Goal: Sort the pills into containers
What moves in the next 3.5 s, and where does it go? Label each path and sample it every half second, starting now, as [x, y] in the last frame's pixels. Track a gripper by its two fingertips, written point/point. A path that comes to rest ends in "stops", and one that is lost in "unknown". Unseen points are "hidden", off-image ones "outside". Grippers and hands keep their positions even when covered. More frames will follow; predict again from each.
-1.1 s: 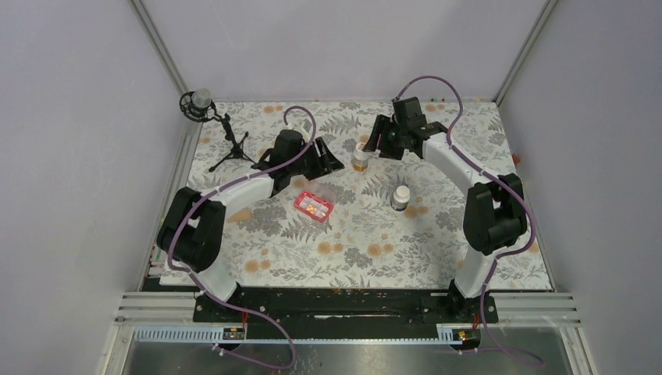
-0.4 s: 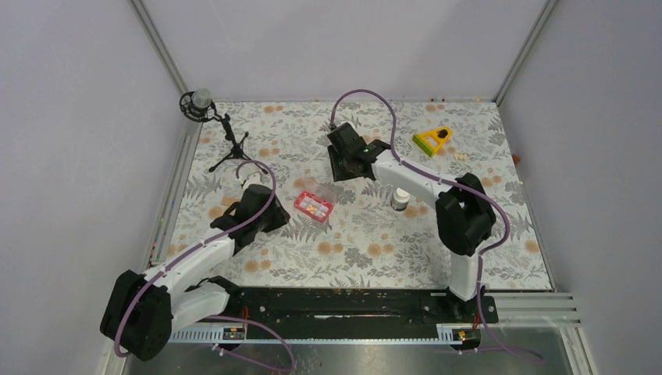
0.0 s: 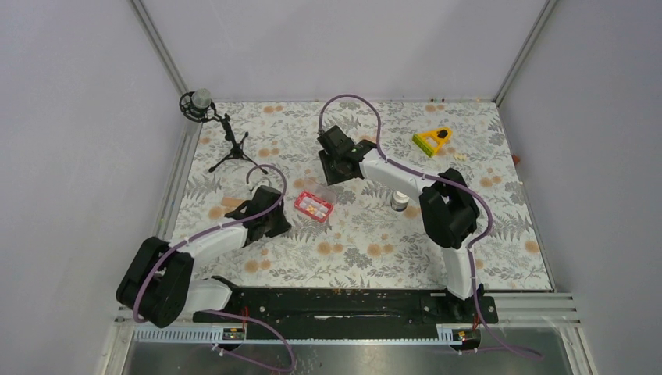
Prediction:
robot's left gripper: [288, 226]/[289, 226] [302, 216]/[302, 215] [293, 216]/[298, 214] [291, 212]/[300, 207] [297, 209]/[304, 205] [298, 206]/[303, 203] [265, 169]/[290, 161] [215, 191]/[246, 180]
robot's right gripper: [330, 181]/[338, 178] [323, 198]/[330, 196] [320, 207]/[332, 202] [323, 208]/[337, 202] [323, 208]/[336, 203] [324, 206]/[339, 199] [356, 155]/[378, 151] [460, 159]/[499, 166]

